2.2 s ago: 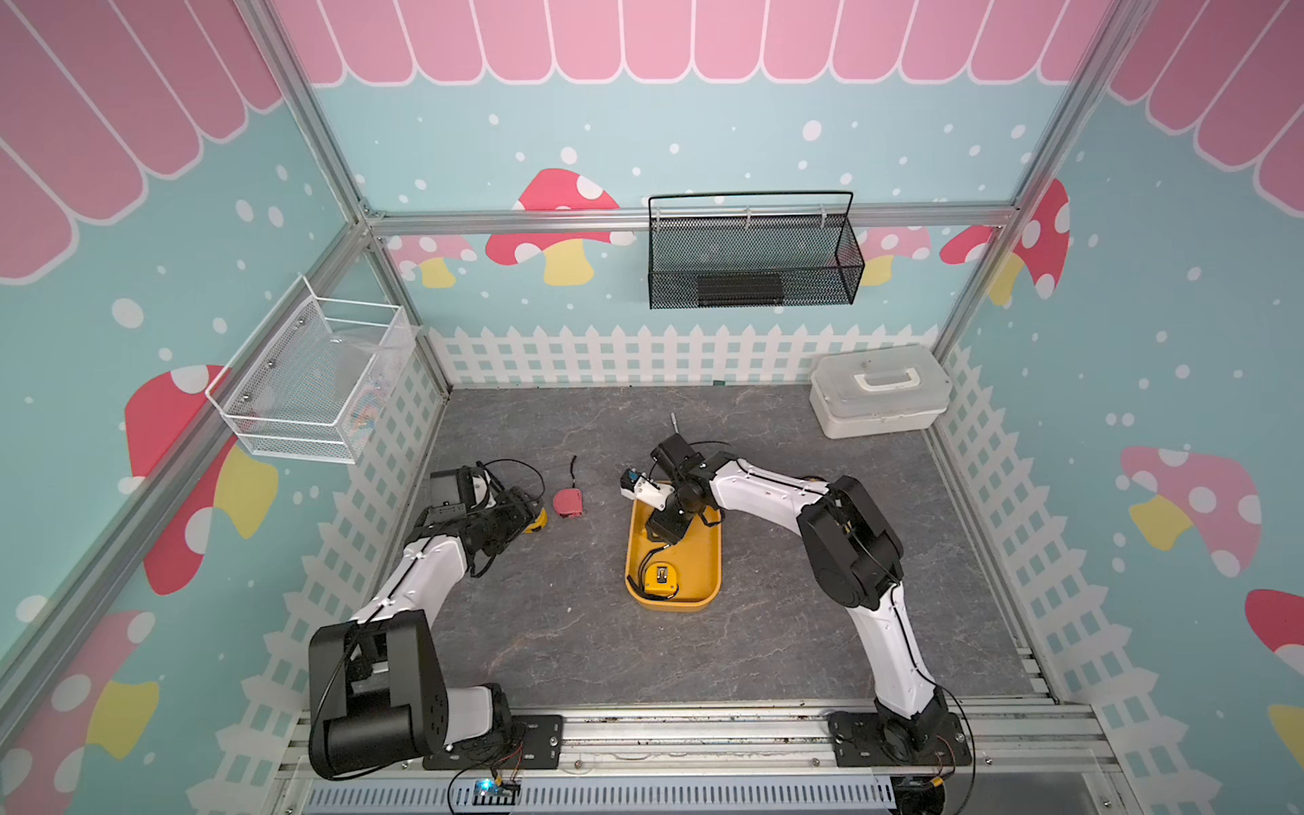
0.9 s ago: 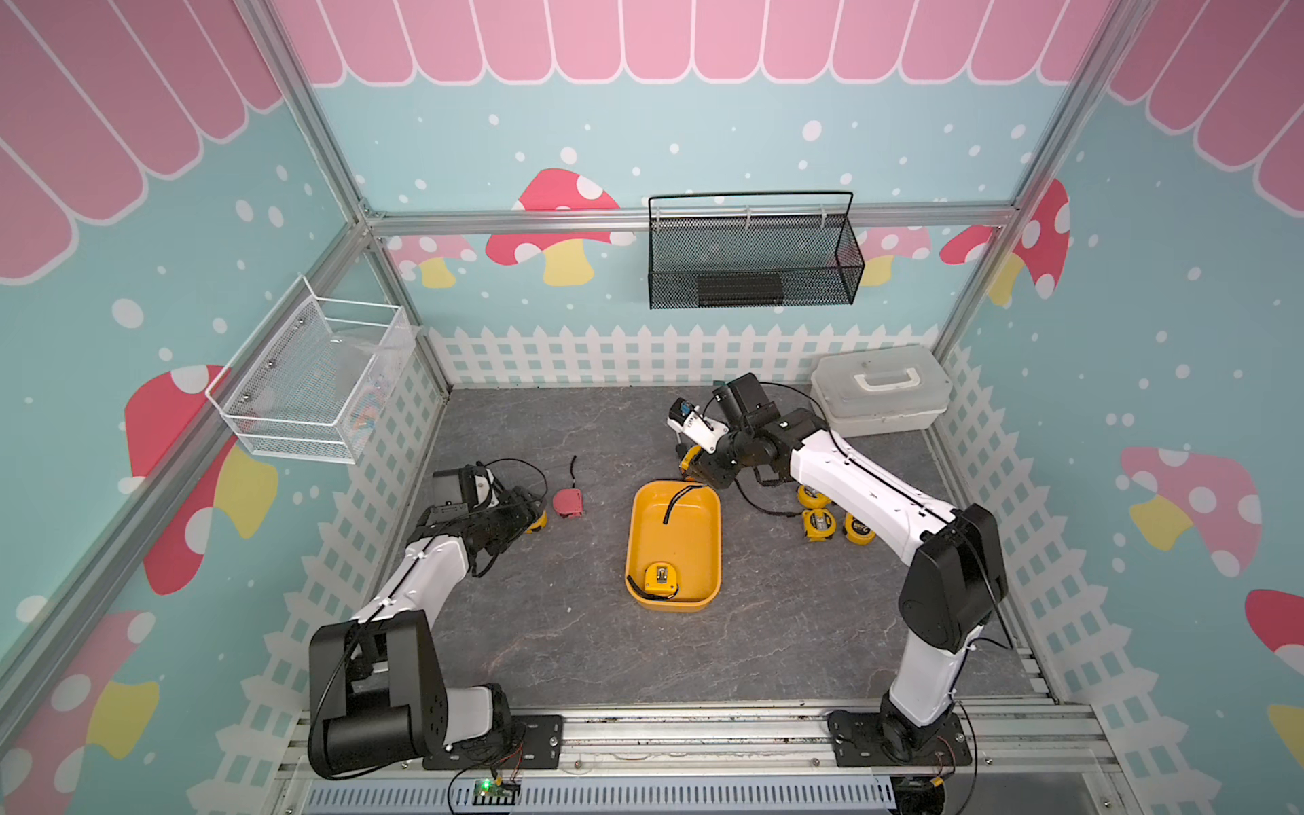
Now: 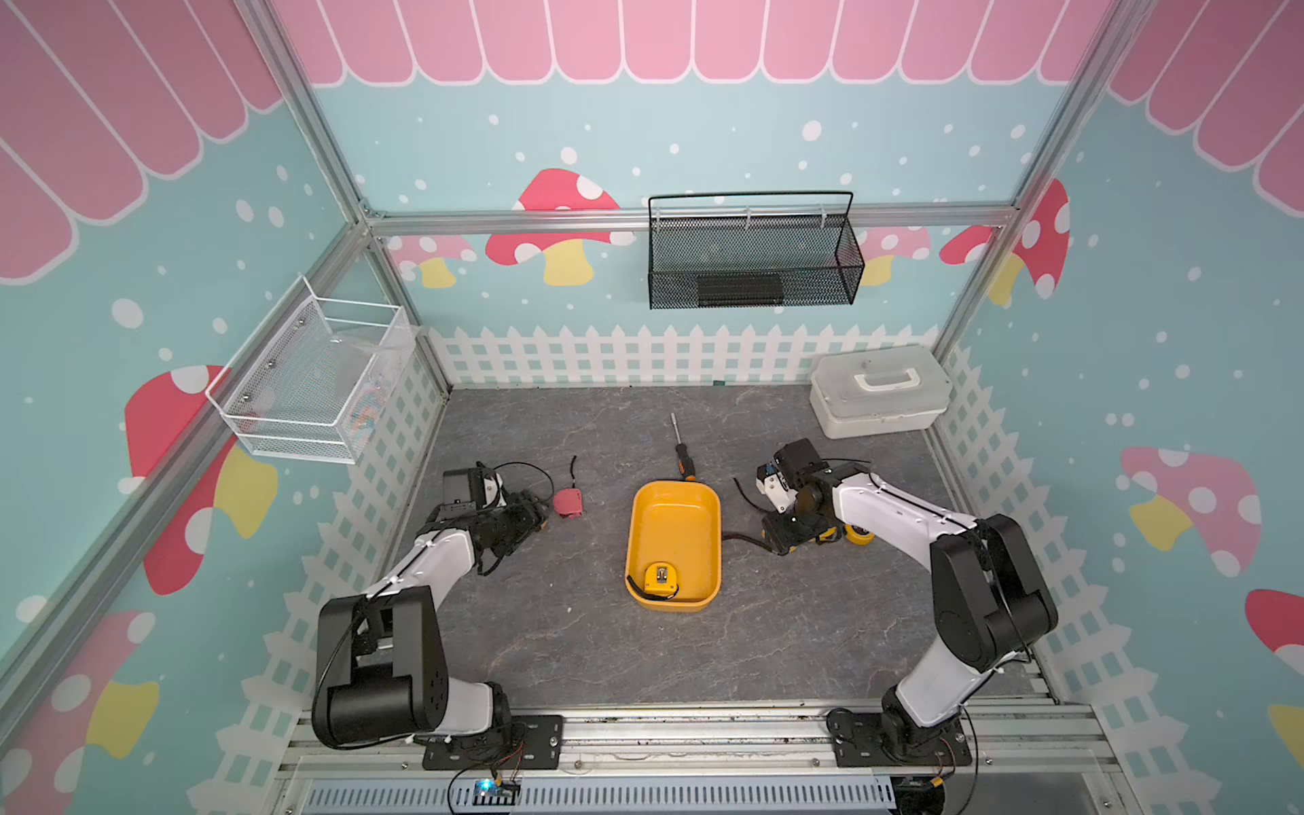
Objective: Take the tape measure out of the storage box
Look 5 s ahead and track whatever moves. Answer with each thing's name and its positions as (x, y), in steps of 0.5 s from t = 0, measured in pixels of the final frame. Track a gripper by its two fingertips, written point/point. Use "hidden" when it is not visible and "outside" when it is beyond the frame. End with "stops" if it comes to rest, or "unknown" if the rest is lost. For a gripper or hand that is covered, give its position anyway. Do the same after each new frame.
robot's left gripper: (531, 528)/(552, 507) (538, 513)/(559, 492) (556, 504)/(578, 486) (587, 503)/(616, 496) (643, 530)/(677, 537) (655, 563)/(691, 571) (648, 571)/(685, 577) (645, 577)/(682, 583) (650, 575)/(681, 581) (657, 554)/(687, 560) (654, 561)/(684, 568)
robot's right gripper: (770, 542)/(793, 531) (791, 559)/(815, 552) (811, 566)/(837, 561) (808, 568)/(841, 561) (809, 521)/(847, 513) stops

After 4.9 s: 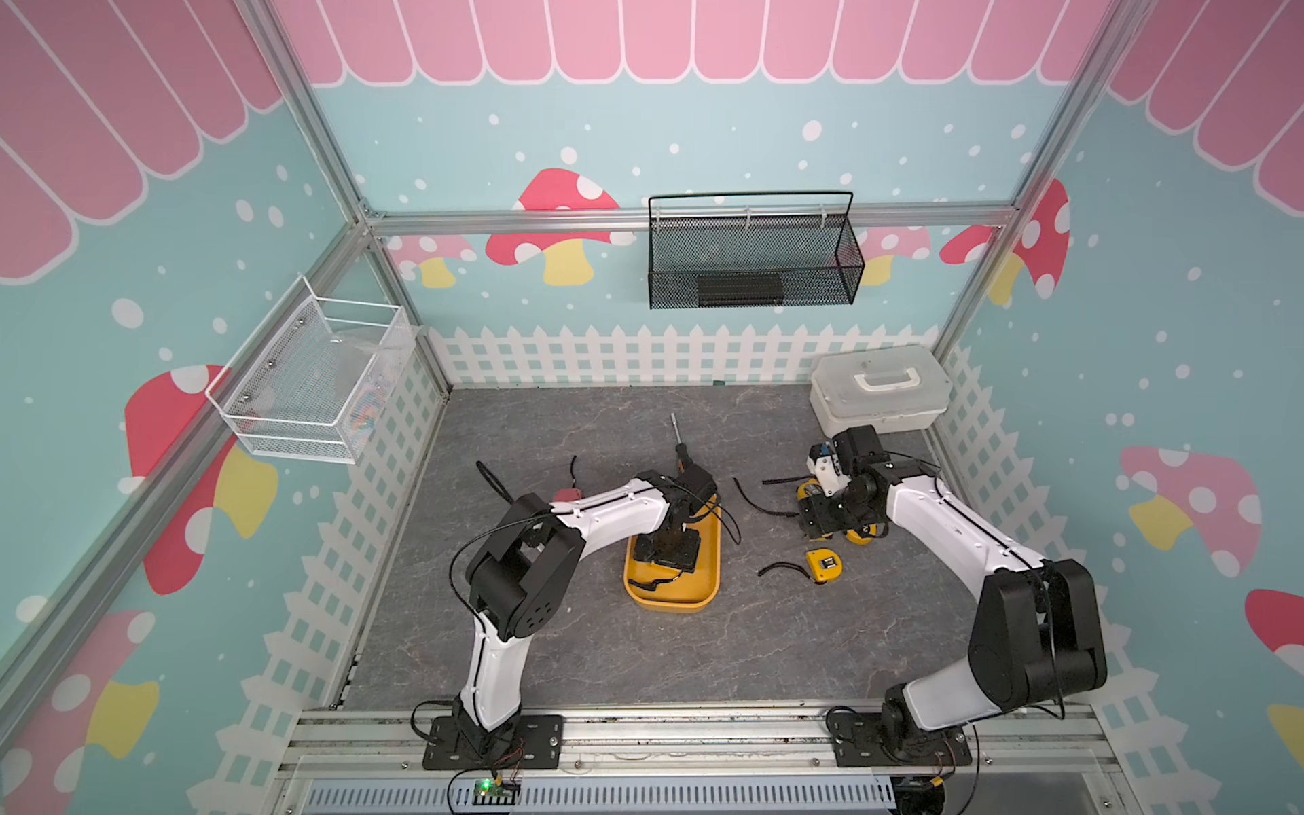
yellow tape measure: (664, 562) (664, 560) hidden hidden hidden (564, 528) (568, 538) stops
robot's left gripper: (653, 561)/(685, 567) (656, 559)/(684, 565) (657, 508)/(686, 511) (582, 457)/(612, 454) (550, 493)/(581, 490) (551, 531)/(582, 530) (554, 545)/(584, 543) (552, 543)/(588, 541) (513, 501)/(566, 492) (501, 496)/(552, 490) (491, 494)/(540, 485)
robot's right gripper: (802, 525)/(840, 516) (803, 525)/(841, 516) (804, 526)/(842, 517) (803, 526)/(841, 517) (801, 529)/(839, 520) (800, 529)/(838, 520) (800, 530)/(838, 521) (801, 530)/(839, 520) (807, 519)/(854, 507) (822, 510)/(872, 500) (832, 499)/(883, 494)

